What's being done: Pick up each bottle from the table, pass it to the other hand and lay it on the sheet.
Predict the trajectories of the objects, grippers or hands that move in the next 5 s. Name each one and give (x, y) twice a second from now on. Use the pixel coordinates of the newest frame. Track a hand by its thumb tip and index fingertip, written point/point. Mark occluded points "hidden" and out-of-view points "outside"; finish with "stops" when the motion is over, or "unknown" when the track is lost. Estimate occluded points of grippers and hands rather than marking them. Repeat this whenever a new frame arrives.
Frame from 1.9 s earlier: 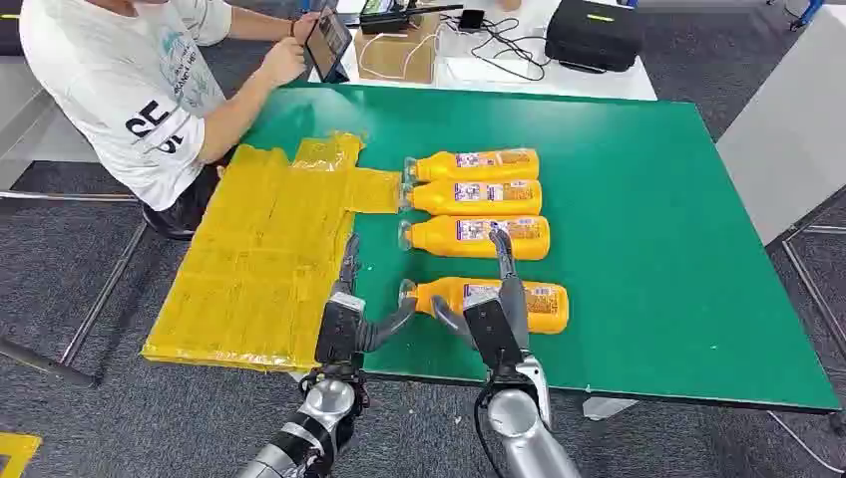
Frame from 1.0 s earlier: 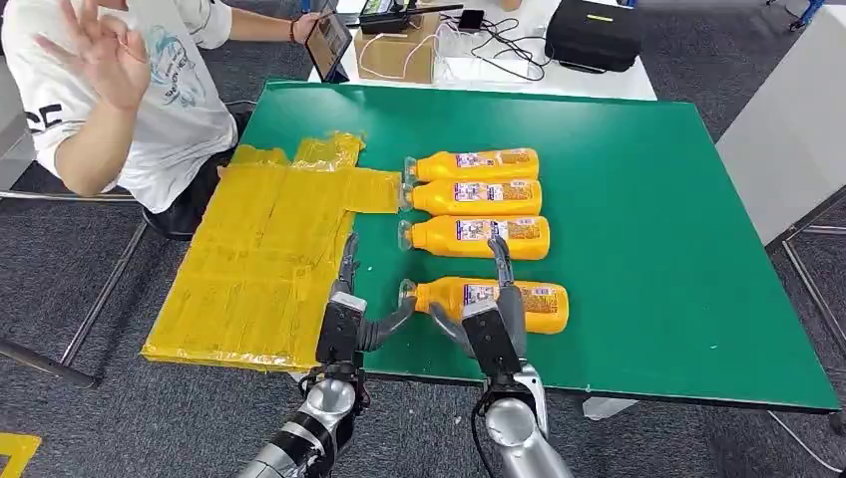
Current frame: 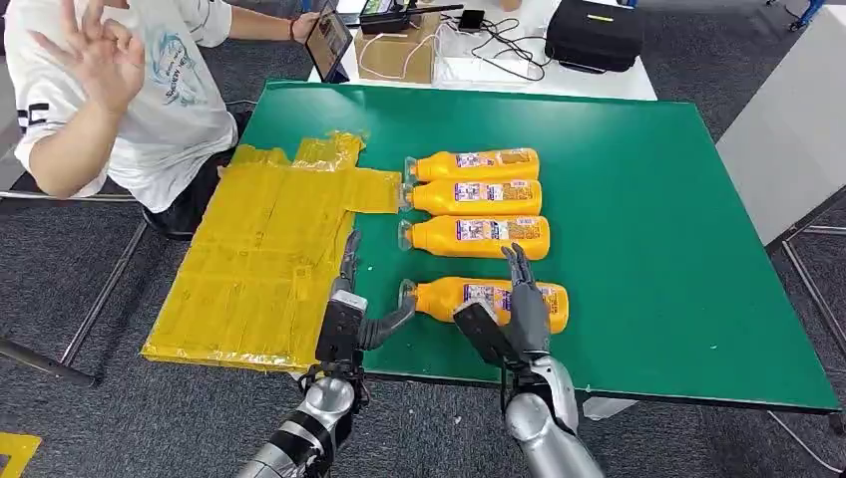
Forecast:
orange detergent bottle: (486, 304) (486, 304) (485, 292) (477, 279) (441, 264) (419, 252) (405, 243) (392, 236) (380, 242) (369, 248) (352, 240)
left robot hand: (415, 297)/(358, 232) (416, 298)/(361, 231) (413, 297)/(357, 230) (409, 295)/(352, 228) (397, 293)/(340, 226) (396, 290)/(342, 227) (401, 287)/(353, 229) (405, 283)/(361, 232) (404, 280)/(356, 236) (402, 277)/(352, 240) (383, 260)/(330, 230)
right robot hand: (460, 314)/(512, 244) (472, 314)/(524, 255) (476, 308)/(517, 261) (475, 303)/(505, 265) (455, 300)/(475, 257) (439, 298)/(455, 250) (426, 297)/(442, 243) (413, 297)/(429, 239) (400, 304)/(416, 245) (387, 310)/(402, 251) (376, 313)/(405, 241)
human hand (person's right) on the left: (137, 42)/(126, 29) outside outside (196, 99)/(204, 124) (198, 92)/(205, 117) (201, 90)/(208, 112) (205, 92)/(212, 108) (209, 92)/(216, 106) (209, 91)/(216, 106) (209, 90)/(217, 106) (209, 84)/(217, 100)

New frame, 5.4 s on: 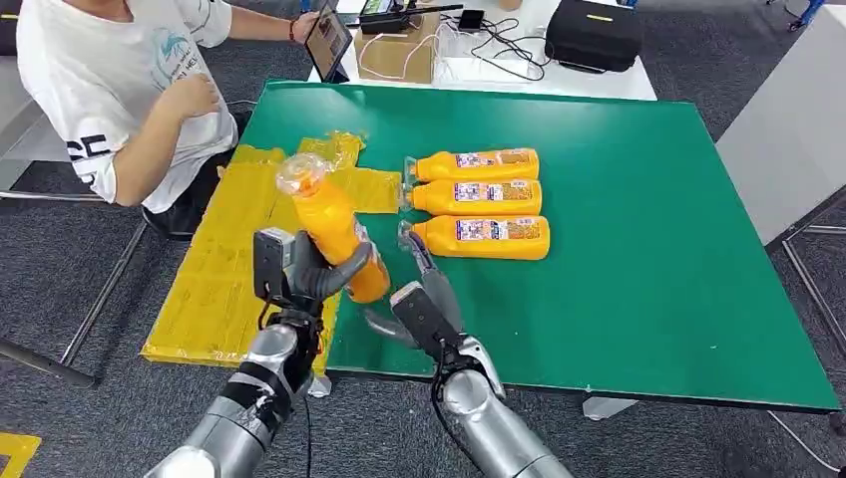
orange detergent bottle: (338, 234) (279, 202) (248, 225) (236, 254) (234, 260) (235, 261) (239, 265) stops
orange detergent bottle: (477, 236) (477, 236) (477, 236) (487, 273) (488, 311) stops
left robot hand: (369, 246)/(312, 222) (302, 226)/(259, 186) (285, 247)/(252, 203) (288, 270)/(258, 229) (288, 274)/(259, 229) (288, 273)/(262, 226) (275, 277)/(270, 227) (261, 265)/(264, 211) (269, 254)/(263, 199) (299, 252)/(270, 194) (318, 265)/(285, 195)
right robot hand: (366, 314)/(407, 232) (394, 293)/(444, 217) (401, 284)/(453, 208) (395, 283)/(444, 204) (391, 282)/(437, 200) (390, 281)/(435, 199) (397, 283)/(440, 202) (408, 305)/(447, 224) (420, 326)/(455, 247) (442, 338)/(476, 265) (468, 333)/(502, 268)
human hand (person's right) on the left: (209, 79)/(218, 95) (207, 93)/(214, 115) (343, 157)/(342, 181) (437, 245)/(436, 270) (444, 296)/(448, 330) (434, 219)/(438, 247) (196, 67)/(204, 66) outside outside outside outside

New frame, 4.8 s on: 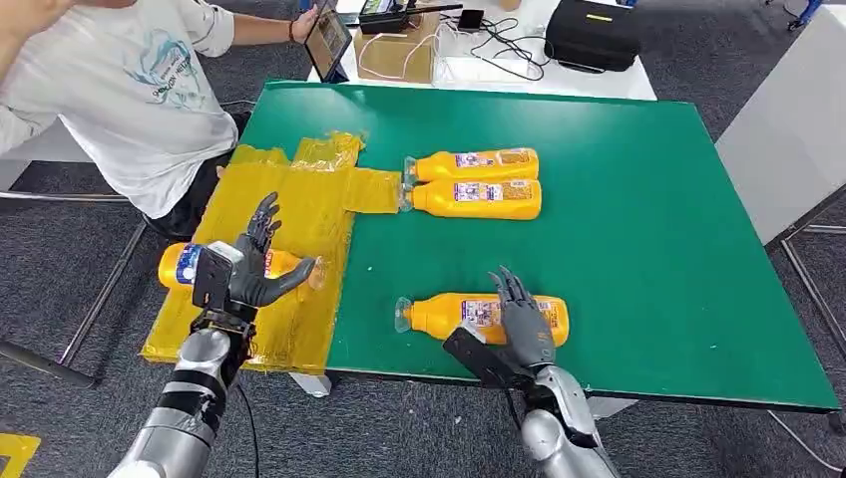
orange detergent bottle: (238, 268) (238, 268) (242, 268) (252, 243) (284, 153) (288, 147) stops
orange detergent bottle: (485, 320) (486, 312) (486, 291) (484, 283) (471, 273) (422, 232) (398, 233) (368, 238) (351, 238) (323, 232) (290, 238)
orange detergent bottle: (473, 198) (473, 198) (473, 200) (472, 202) (471, 201) (473, 199) (473, 199) (473, 199) (473, 199) (473, 199) (480, 226)
left robot hand: (313, 260)/(276, 193) (325, 271)/(298, 197) (337, 281)/(313, 210) (342, 277)/(315, 209) (344, 275)/(313, 209) (370, 271)/(340, 203) (378, 273)/(350, 215) (385, 278)/(350, 232) (383, 277)/(340, 234) (355, 255)/(303, 223) (325, 251)/(277, 222)
right robot hand: (463, 337)/(497, 271) (476, 328)/(509, 265) (476, 310)/(506, 268) (477, 301)/(506, 267) (471, 298)/(497, 261) (436, 288)/(456, 232) (415, 286)/(433, 230) (388, 295)/(406, 238) (366, 304)/(387, 241) (371, 311)/(406, 240) (385, 307)/(430, 230)
human hand (person's right) on the left: outside (90, 16)/(102, 37) (178, 194)/(178, 227) (209, 213)/(214, 257) (235, 133)/(249, 165) (233, 116)/(251, 151) (233, 118)/(252, 143) (230, 118)/(251, 144) (222, 116)/(247, 142) (264, 109)/(283, 126) (334, 153)/(342, 171)

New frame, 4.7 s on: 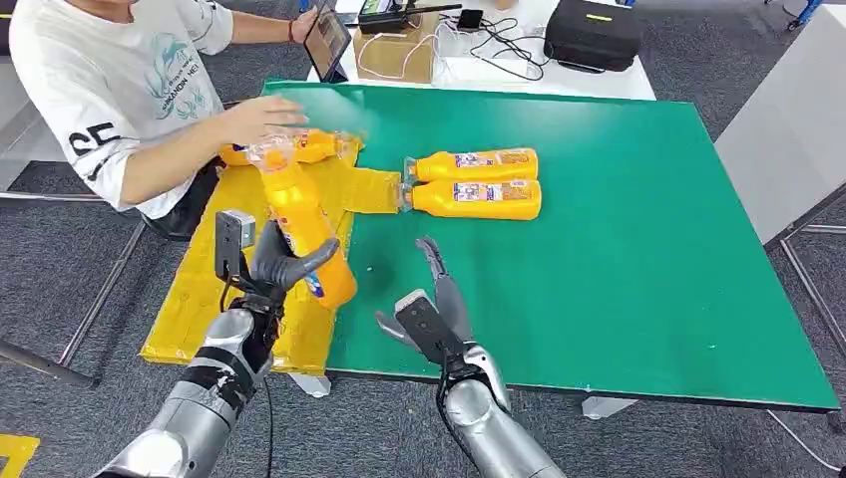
orange detergent bottle: (305, 228) (280, 245) (254, 261) (247, 264) (245, 265) (245, 266) (246, 266) (246, 267) (245, 267) (245, 262) (255, 229)
orange detergent bottle: (473, 199) (484, 244) (495, 288) (495, 308) (493, 317) (493, 317) (494, 315) (493, 311) (488, 303) (466, 287) (438, 271)
left robot hand: (337, 242)/(280, 215) (317, 257)/(274, 226) (297, 273)/(268, 237) (284, 277)/(266, 232) (268, 277)/(257, 223) (269, 269)/(251, 210) (304, 270)/(279, 208) (335, 280)/(310, 212) (349, 287)/(327, 215) (354, 282)/(325, 215) (371, 281)/(337, 223)
right robot hand: (378, 314)/(422, 239) (389, 302)/(435, 224) (400, 289)/(448, 209) (412, 296)/(458, 216) (434, 308)/(469, 231) (459, 320)/(489, 252) (484, 329)/(515, 270) (498, 330)/(533, 278) (501, 324)/(538, 280) (489, 314)/(515, 275) (461, 311)/(487, 267)
human hand (person's right) on the left: (293, 106)/(308, 118) (361, 185)/(365, 207) (429, 264)/(422, 296) (441, 290)/(437, 329) (371, 179)/(375, 209) outside outside outside outside (181, 14)/(170, 13) (199, 68)/(194, 79)

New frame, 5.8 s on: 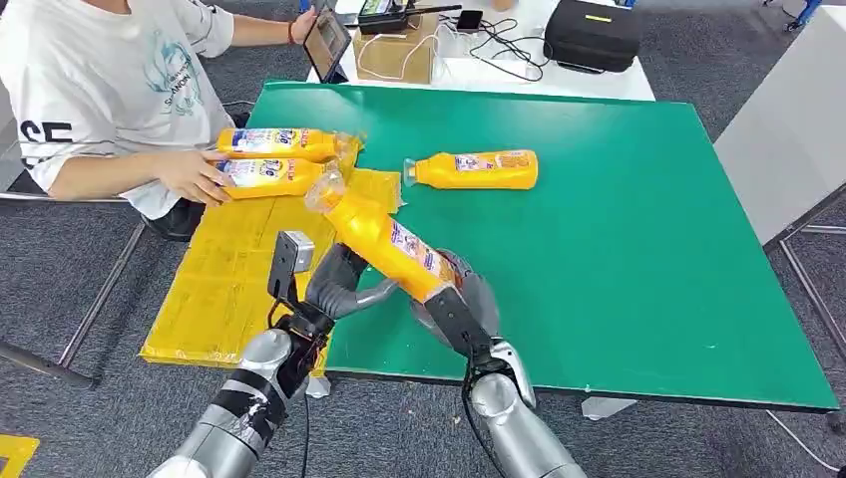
orange detergent bottle: (393, 246) (369, 241) (351, 237) (333, 229) (307, 218) (285, 223) (252, 253) (249, 256) (253, 251) (255, 252) (252, 265)
orange detergent bottle: (473, 170) (473, 170) (473, 170) (473, 170) (473, 170) (475, 171) (479, 171) (479, 213) (479, 265) (478, 306) (478, 304)
left robot hand: (398, 280)/(357, 235) (395, 274)/(348, 235) (391, 267)/(339, 233) (372, 253)/(316, 222) (337, 241)/(284, 204) (311, 251)/(272, 203) (299, 275)/(263, 229) (294, 281)/(264, 229) (292, 282)/(267, 223) (285, 276)/(266, 215) (272, 251)/(258, 206)
right robot hand: (416, 306)/(443, 252) (390, 305)/(416, 251) (366, 311)/(396, 248) (362, 317)/(399, 240) (385, 304)/(428, 229) (401, 290)/(449, 217) (404, 287)/(450, 211) (409, 291)/(454, 214) (415, 296)/(458, 220) (425, 304)/(465, 230) (448, 321)/(485, 255)
human hand (person's right) on the left: (227, 156)/(233, 184) (199, 212)/(198, 231) (192, 227)/(188, 242) (206, 198)/(204, 214) (203, 182)/(201, 197) (265, 161)/(261, 179) (431, 164)/(421, 193) (455, 203)/(451, 237) (445, 250)/(447, 289) (425, 265)/(433, 302) (344, 159)/(349, 176)

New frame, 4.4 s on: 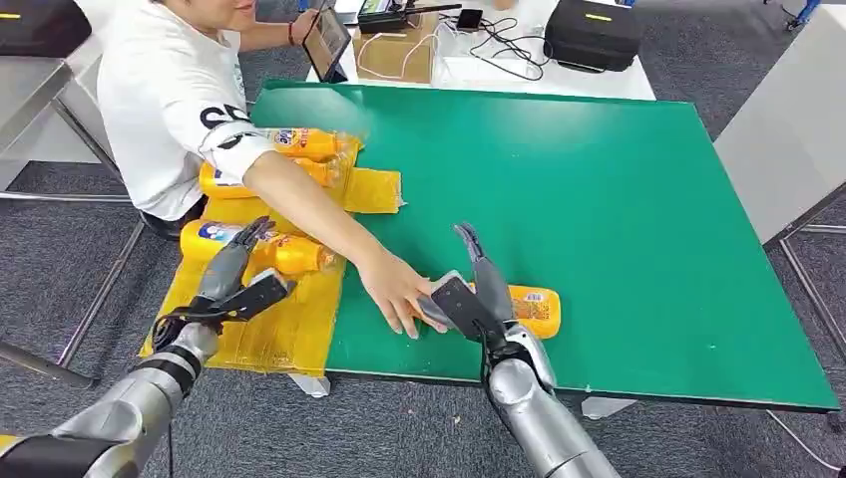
orange detergent bottle: (256, 248) (251, 267) (255, 256) (255, 257) (254, 258) (255, 252) (253, 236) (258, 219) (261, 210) stops
orange detergent bottle: (478, 306) (478, 304) (478, 304) (480, 298) (479, 289) (468, 273) (435, 251) (414, 238) (404, 235) (398, 234) (391, 233)
left robot hand: (291, 283)/(270, 218) (262, 250)/(251, 206) (313, 256)/(286, 205) (335, 263)/(305, 201) (344, 265)/(315, 200) (349, 264)/(318, 201) (351, 260)/(318, 199) (359, 263)/(328, 201) (370, 268)/(341, 209) (380, 272)/(350, 217) (391, 277)/(359, 226)
right robot hand: (420, 300)/(461, 224) (443, 321)/(481, 254) (468, 321)/(502, 263) (484, 315)/(522, 259) (494, 308)/(528, 262) (484, 303)/(512, 264) (457, 302)/(482, 254) (437, 299)/(463, 246) (425, 299)/(453, 245) (416, 301)/(445, 246) (407, 302)/(436, 247)
human hand (person's right) on the left: (436, 288)/(444, 330) (381, 172)/(386, 190) (197, 107)/(201, 120) (173, 148)/(175, 161) (191, 185)/(190, 201) (216, 217)/(211, 244) (215, 206)/(216, 238) (216, 193)/(221, 222) (218, 180)/(225, 203) (221, 170)/(228, 188) (224, 160)/(231, 173)
human hand (person's left) on the right: (316, 11)/(321, 24) (317, 11)/(321, 24) (317, 12)/(322, 25) (316, 13)/(321, 26) (316, 17)/(321, 29) (318, 18)/(323, 30) (316, 14)/(322, 27) (316, 12)/(321, 25) (306, 27)/(309, 41) (289, 53)/(290, 67) (272, 79)/(270, 93)

